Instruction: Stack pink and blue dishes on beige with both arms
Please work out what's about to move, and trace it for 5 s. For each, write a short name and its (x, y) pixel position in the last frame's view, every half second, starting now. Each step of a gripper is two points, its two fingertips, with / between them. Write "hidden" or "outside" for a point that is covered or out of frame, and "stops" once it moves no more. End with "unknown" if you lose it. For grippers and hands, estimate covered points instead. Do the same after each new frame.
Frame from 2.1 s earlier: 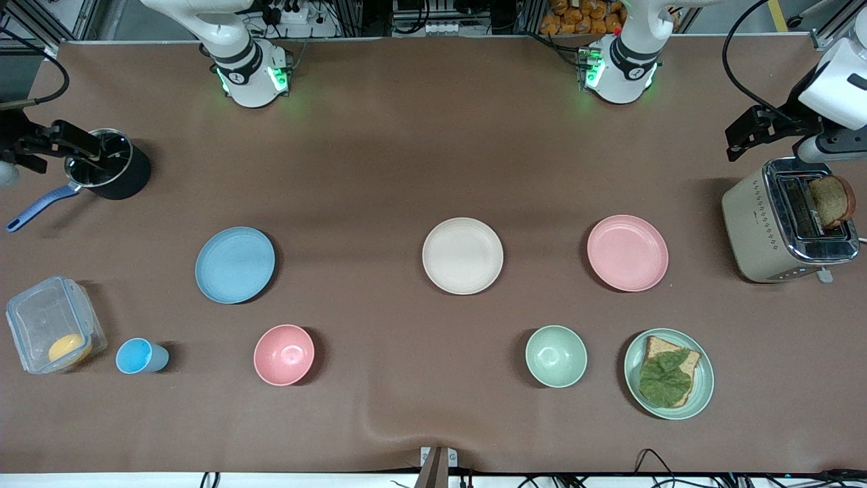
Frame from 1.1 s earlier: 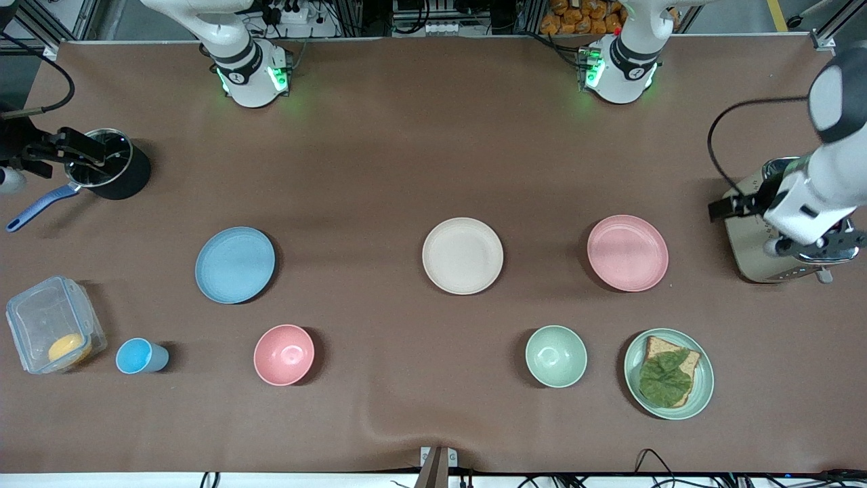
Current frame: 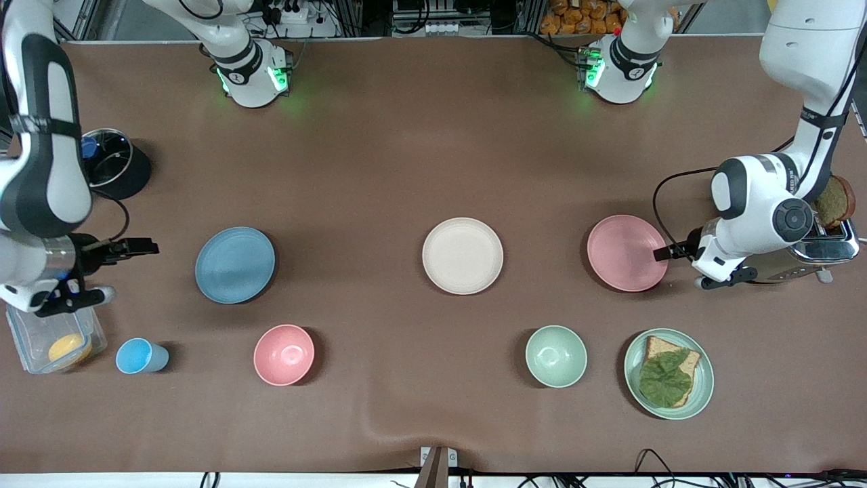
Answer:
pink plate: (627, 252) (627, 253) (631, 261) (611, 262) (567, 254) (522, 247) (492, 247) (471, 253) (466, 254) stops
blue plate: (236, 264) (236, 264) (236, 264) (236, 262) (237, 256) (238, 250) (254, 248) (278, 247) (292, 248) (315, 250) (364, 248)
robot's left gripper: (657, 257)/(690, 249) (655, 258)/(678, 252) (661, 256)/(669, 254) (663, 258)/(666, 257) (617, 246)/(619, 245) (560, 230)/(562, 230) (513, 231)/(515, 230) (501, 236)/(502, 235) (496, 237)/(498, 236) (490, 241)/(505, 234) (508, 261)/(539, 247)
robot's right gripper: (114, 259)/(154, 249) (156, 265)/(190, 258) (194, 256)/(224, 253) (204, 256)/(222, 254) (212, 258)/(215, 258) (202, 250)/(204, 249) (203, 247)/(205, 247) (236, 251)/(238, 251) (248, 250)/(250, 249) (263, 247)/(265, 247) (327, 237)/(328, 237)

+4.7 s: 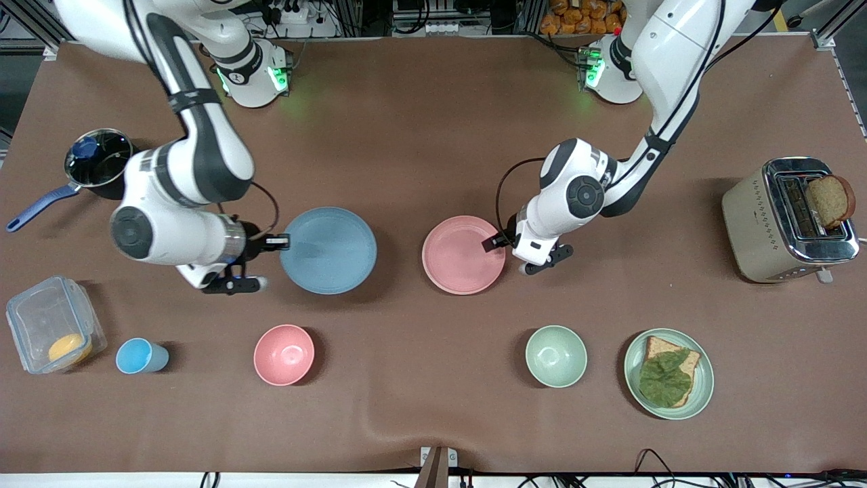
blue plate: (328, 251) (396, 246) (445, 244) (459, 243) (467, 249) stops
robot's left gripper: (487, 247)/(511, 235) (562, 272)/(596, 257) (663, 269)/(704, 256) (725, 244)/(775, 233) (746, 213)/(804, 200) (744, 201)/(803, 188) (733, 207)/(792, 196) (733, 204)/(792, 193) (742, 202)/(802, 193) (736, 197)/(796, 188) (732, 199)/(791, 190)
robot's right gripper: (284, 245)/(285, 245) (358, 232)/(360, 232) (407, 229)/(409, 230) (424, 228)/(426, 228) (429, 232)/(431, 232) (424, 234)/(445, 236) (369, 245)/(405, 245) (216, 256)/(254, 247) (82, 202)/(133, 192) (45, 177)/(100, 172) (49, 171)/(103, 167)

